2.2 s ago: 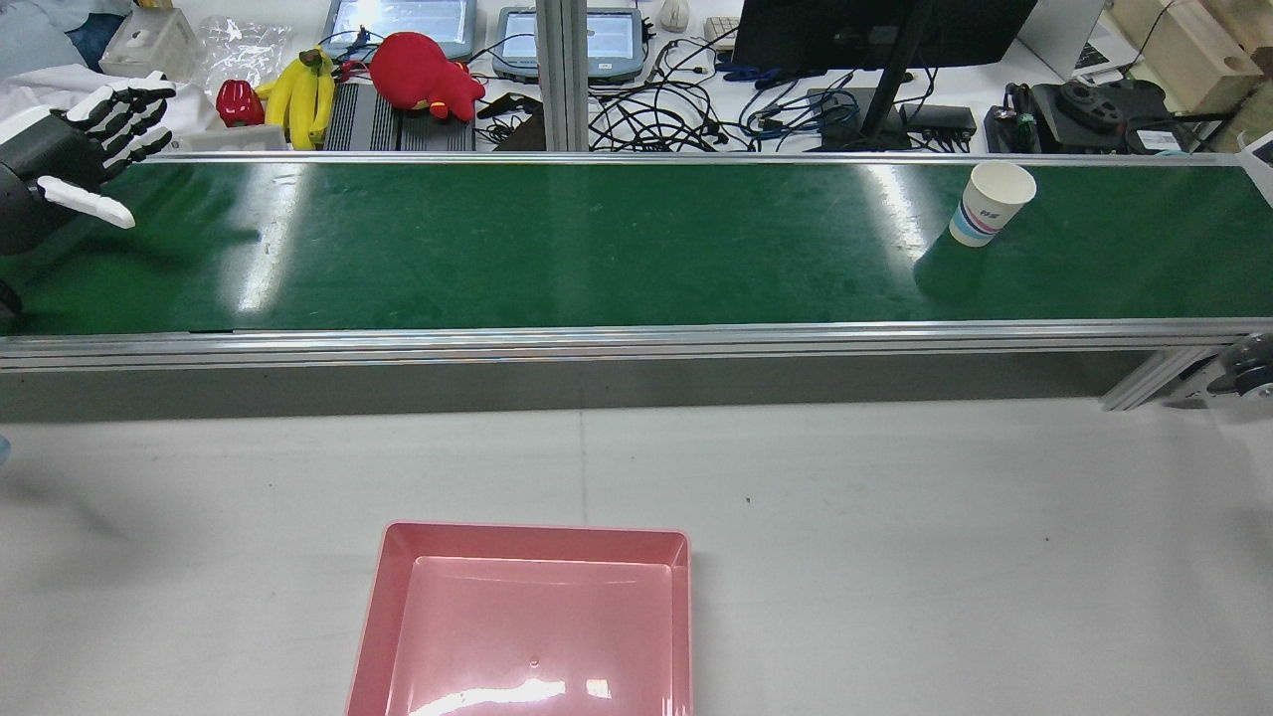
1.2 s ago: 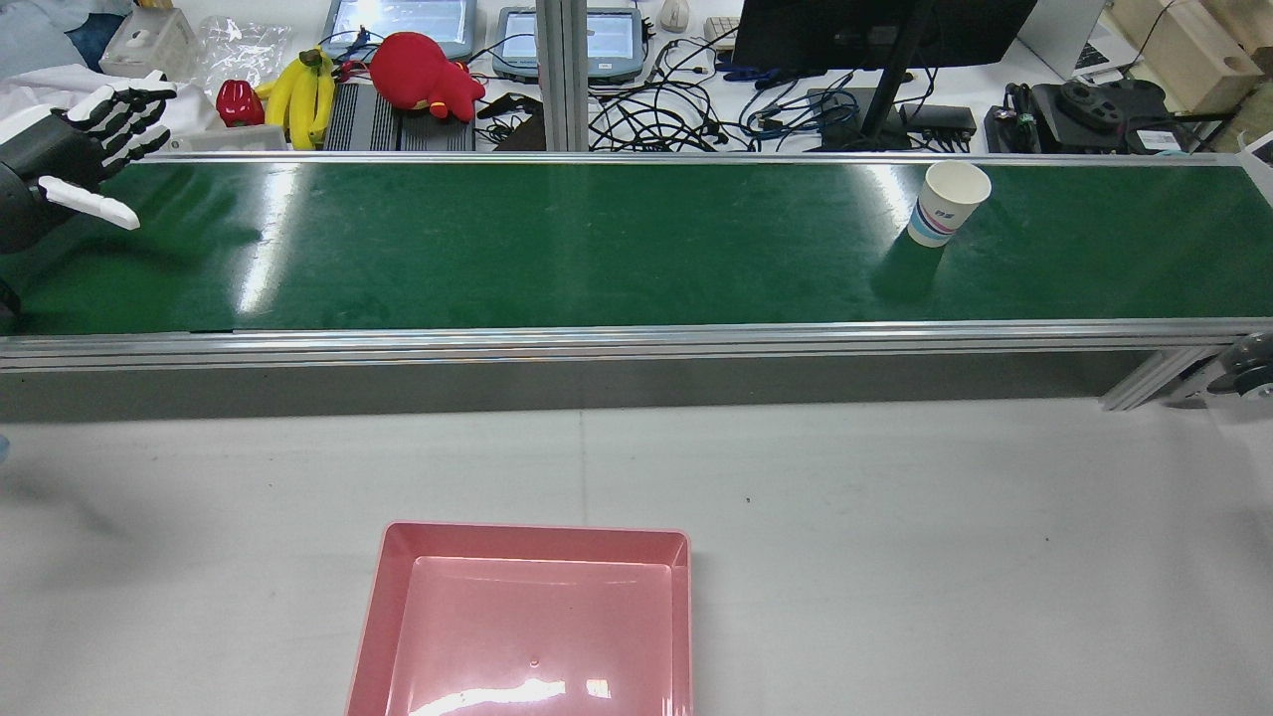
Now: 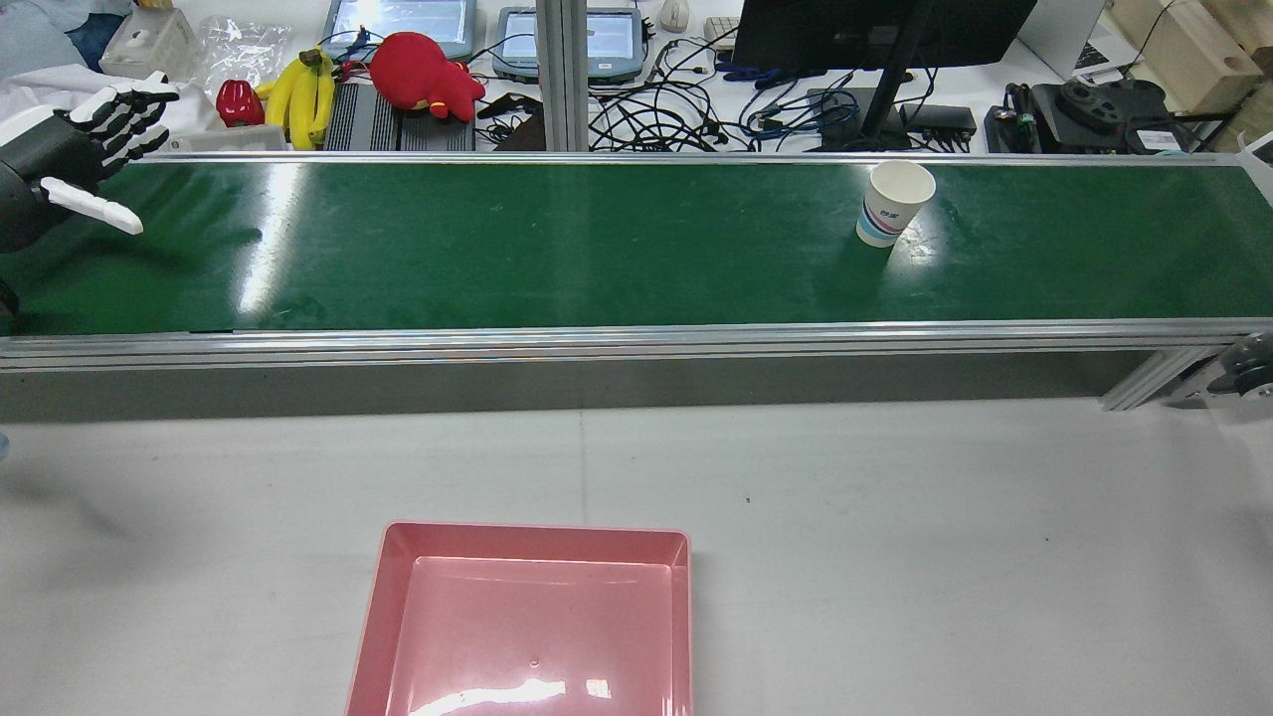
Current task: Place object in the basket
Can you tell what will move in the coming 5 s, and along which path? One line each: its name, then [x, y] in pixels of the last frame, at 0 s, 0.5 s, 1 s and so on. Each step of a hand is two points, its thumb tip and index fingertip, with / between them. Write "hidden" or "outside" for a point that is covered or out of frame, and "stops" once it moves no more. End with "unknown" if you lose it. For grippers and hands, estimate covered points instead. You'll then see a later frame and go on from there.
white paper cup: [895, 203] [870, 203] [847, 203] [824, 203] [800, 203] [778, 203] [753, 203] [728, 203] [704, 203] [678, 203] [652, 203]
five-fingered robot hand: [139, 229]/[177, 94] [134, 223]/[174, 87] [130, 217]/[170, 80] [127, 207]/[167, 68] [127, 203]/[167, 62] [127, 203]/[167, 62] [126, 203]/[167, 62] [124, 203]/[167, 62] [124, 203]/[166, 62] [121, 200]/[162, 58] [115, 195]/[156, 51]

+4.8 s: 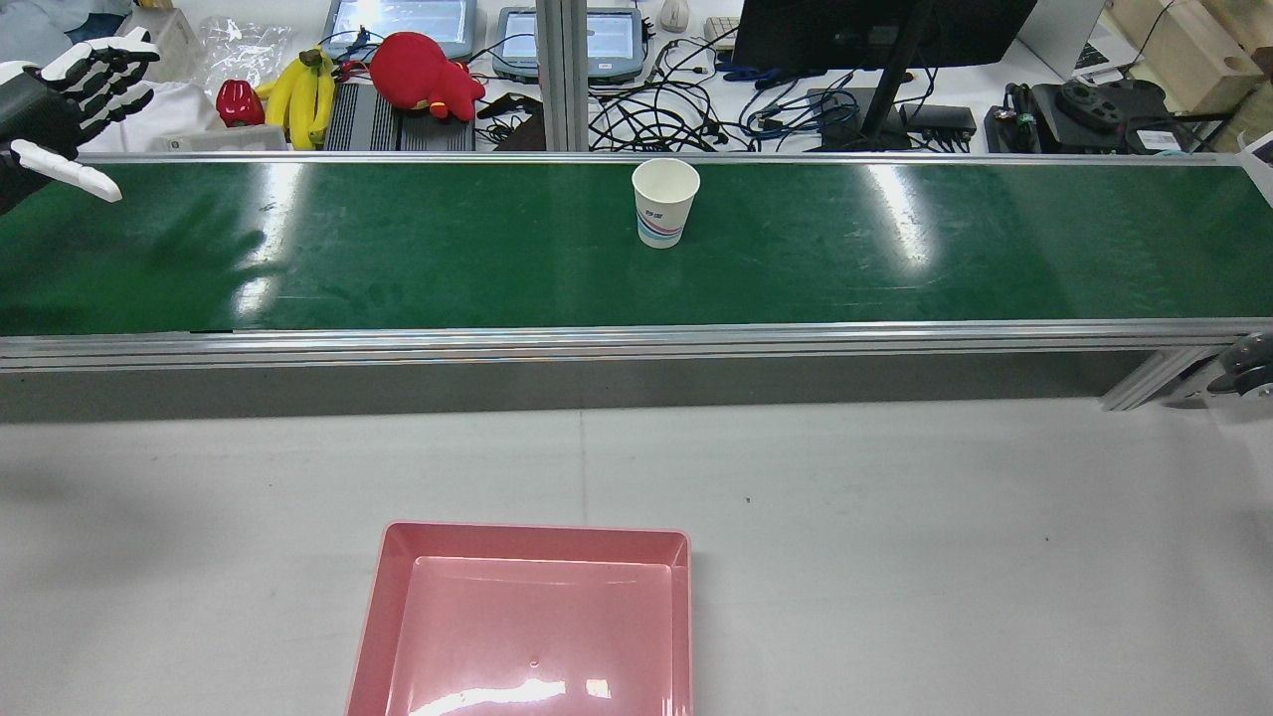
white paper cup: [664, 203] [640, 203] [617, 203] [591, 203] [565, 203] [538, 203] [512, 203] [485, 203] [459, 203] [434, 203] [409, 203]
five-fingered robot hand: [117, 197]/[159, 54] [113, 193]/[153, 48] [111, 191]/[151, 46] [111, 187]/[149, 42] [115, 190]/[154, 45] [111, 190]/[154, 41] [112, 192]/[156, 44] [121, 197]/[163, 56] [135, 205]/[177, 70] [187, 235]/[229, 107] [201, 222]/[238, 93]

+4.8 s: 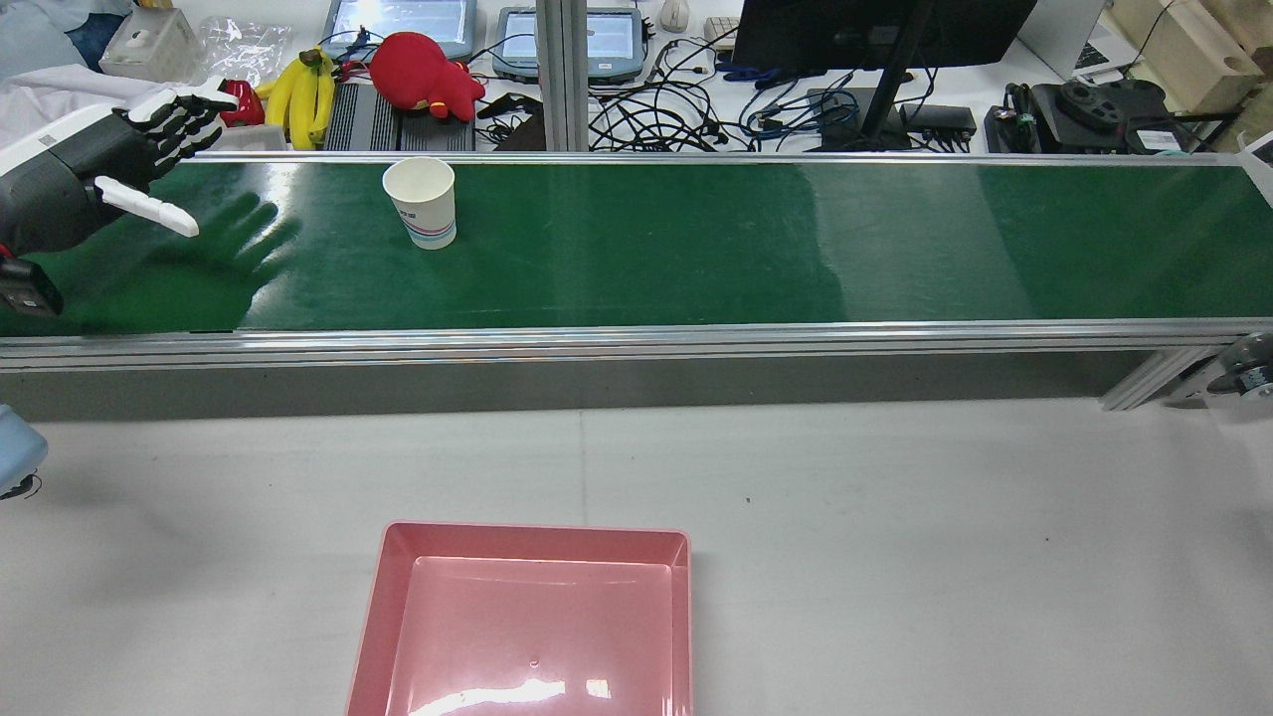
white paper cup: [422, 203] [397, 203] [371, 203] [344, 203] [317, 203] [290, 203] [264, 203] [244, 202] [231, 202] [224, 191] [284, 230]
five-fingered robot hand: [195, 231]/[237, 103] [207, 213]/[239, 84] [219, 216]/[248, 87] [229, 233]/[259, 106] [236, 241]/[265, 117] [242, 245]/[269, 125] [248, 249]/[274, 133] [252, 243]/[275, 143] [256, 227]/[273, 156] [261, 209]/[278, 154] [319, 265]/[356, 189]

